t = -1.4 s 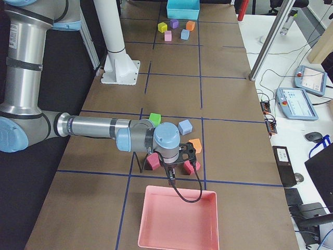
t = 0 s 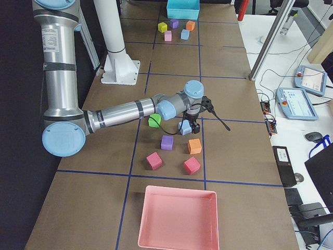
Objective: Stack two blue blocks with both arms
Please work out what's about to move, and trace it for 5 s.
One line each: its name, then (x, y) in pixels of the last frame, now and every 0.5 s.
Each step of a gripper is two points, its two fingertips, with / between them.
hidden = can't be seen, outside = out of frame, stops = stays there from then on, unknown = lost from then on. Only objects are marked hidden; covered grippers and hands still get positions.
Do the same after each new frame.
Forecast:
light blue block: (185, 127) (185, 127) (185, 127) (186, 122) (187, 111) (189, 100) (189, 90) (189, 82) (188, 74) stops
robot's right gripper: (186, 120)/(193, 132) (183, 115)/(190, 126) (181, 121)/(187, 132) (180, 124)/(186, 134) (183, 122)/(187, 129) (187, 100)/(189, 107) (188, 77)/(187, 83) (187, 71)/(186, 76) (188, 67)/(186, 75) (194, 65)/(193, 73) (201, 78)/(203, 87)

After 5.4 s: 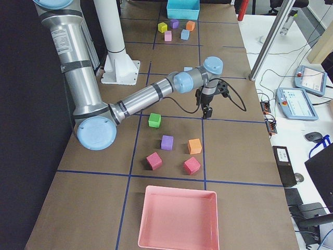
light blue block: (185, 34) (185, 34) (185, 34) (185, 34) (185, 34) (185, 34) (185, 35) (186, 36) (189, 41) (192, 48) (190, 61)
robot's left gripper: outside outside (190, 4)/(187, 7) (190, 18)/(187, 22) (188, 27)/(185, 32) (186, 31)/(183, 36) (185, 33)/(182, 38) (186, 36)/(184, 39) (190, 38)/(189, 41) (190, 53)/(189, 57) (186, 62)/(186, 67)
robot's right gripper: (198, 106)/(204, 118) (176, 144)/(183, 160) (163, 156)/(167, 173) stops

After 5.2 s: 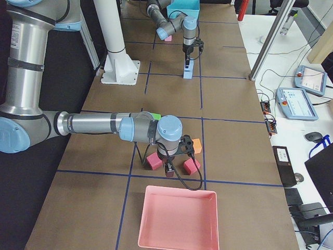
robot's left gripper: (187, 64)/(187, 68) (187, 66)/(187, 71) (187, 64)/(187, 71) (190, 59)/(190, 66) (192, 44)/(190, 50) (193, 19)/(189, 23) outside/(185, 3) outside stops

